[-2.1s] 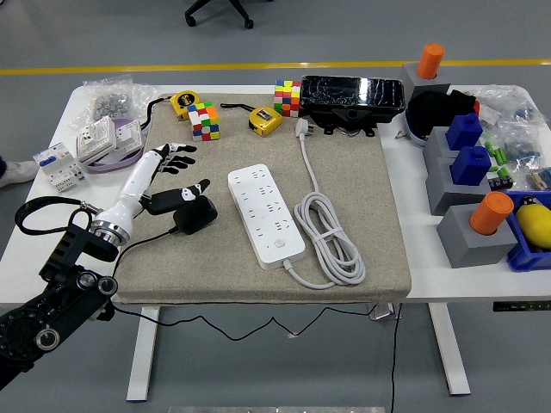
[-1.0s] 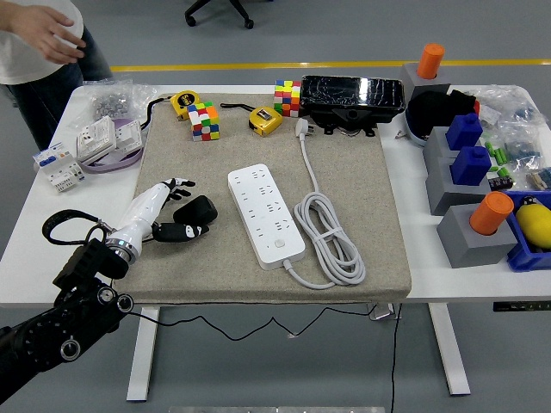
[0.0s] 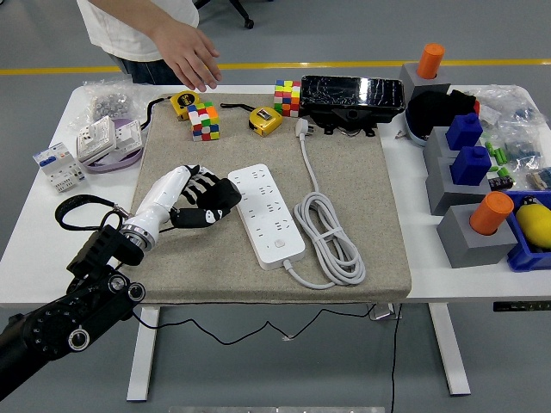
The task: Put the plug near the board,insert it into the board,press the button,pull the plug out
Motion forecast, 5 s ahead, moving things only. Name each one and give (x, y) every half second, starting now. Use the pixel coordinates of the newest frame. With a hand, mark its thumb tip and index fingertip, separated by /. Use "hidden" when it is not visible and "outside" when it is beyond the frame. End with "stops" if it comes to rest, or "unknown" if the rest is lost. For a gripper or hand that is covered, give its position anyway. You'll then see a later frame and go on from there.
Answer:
black power adapter plug: (219, 198) (233, 207) (236, 211) (237, 211) (234, 210) (235, 212) (236, 214) stops
left robot hand: (228, 211)/(220, 182) (241, 220)/(234, 190) (244, 225)/(237, 195) (245, 225)/(238, 195) (243, 225)/(235, 195) (243, 226)/(236, 195) (246, 226)/(238, 190) (252, 224)/(240, 176) (246, 234)/(235, 189) (254, 245)/(245, 203) (266, 239)/(257, 200)
human hand: (219, 55)/(220, 79) (254, 132)/(257, 161) (252, 142)/(255, 171) stops

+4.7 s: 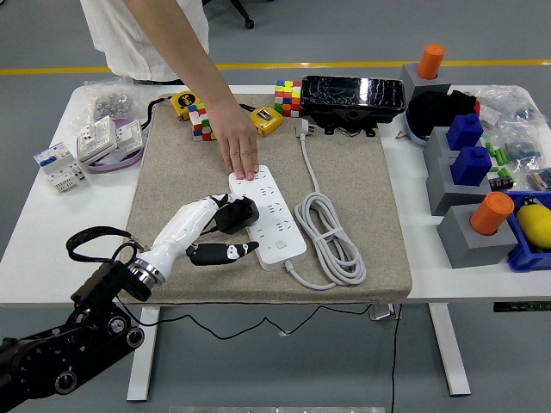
left robot hand: (258, 244)/(249, 202) (270, 236)/(263, 198) (276, 230)/(269, 193) (271, 235)/(264, 200) (272, 237)/(265, 204) (275, 233)/(268, 202) (284, 240)/(279, 209) (292, 255)/(290, 220) (282, 280)/(285, 239) (284, 281)/(286, 243) (286, 274)/(287, 238)

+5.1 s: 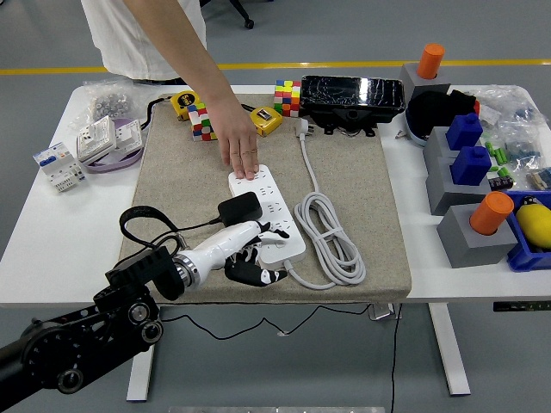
left robot hand: (288, 273)/(288, 237) (283, 209)/(279, 188) (276, 204)/(270, 186) (280, 226)/(278, 207) (279, 262)/(282, 237) (282, 269)/(285, 240) (281, 270)/(284, 240) (277, 273)/(281, 242) (285, 249)/(287, 219) (276, 201)/(272, 172) (259, 214)/(250, 167)
human hand: (254, 143)/(257, 172) (254, 143)/(257, 172) (254, 143)/(257, 172) (254, 143)/(257, 172) (254, 143)/(257, 172) (254, 143)/(257, 172) (254, 143)/(257, 172) (254, 143)/(257, 172) (254, 143)/(257, 172) (252, 113)/(251, 136) (224, 2)/(217, 6)

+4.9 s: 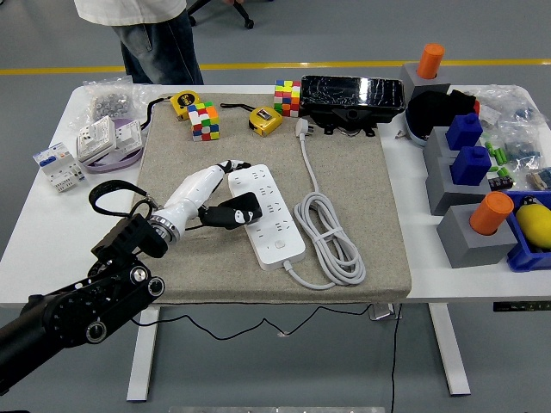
black power adapter plug: (240, 210) (240, 210) (244, 206) (221, 196) (207, 197) (199, 202) stops
left robot hand: (260, 213)/(251, 165) (257, 219)/(247, 176) (258, 214)/(252, 188) (237, 204)/(229, 178) (222, 206)/(215, 178) (214, 202)/(207, 169) (193, 161)/(180, 132) (173, 134)/(158, 114) (169, 133)/(157, 116) stops
human hand: (241, 2)/(231, 4) (156, 4)/(162, 12) outside outside outside outside outside outside outside outside outside

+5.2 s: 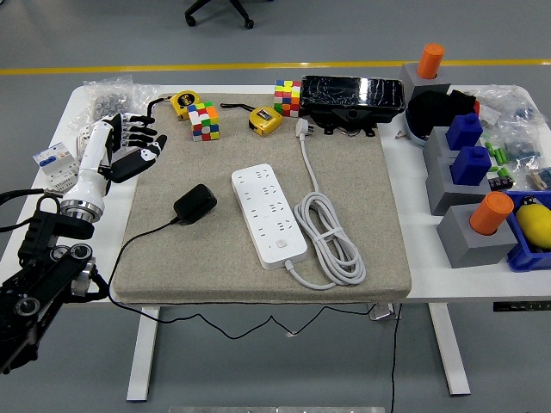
left robot hand: (165, 135)/(155, 120) (166, 134)/(156, 119) (168, 133)/(157, 118) (170, 133)/(160, 117) (173, 136)/(164, 120) (172, 137)/(162, 121) (171, 140)/(160, 126) (168, 142)/(157, 128) (168, 132)/(159, 116) (172, 121)/(163, 105) (176, 125)/(166, 109)

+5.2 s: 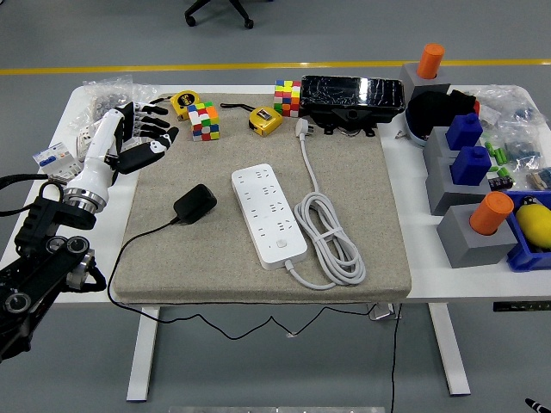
left robot hand: (177, 127)/(168, 112) (180, 133)/(170, 117) (183, 135)/(174, 119) (184, 136)/(175, 120) stops

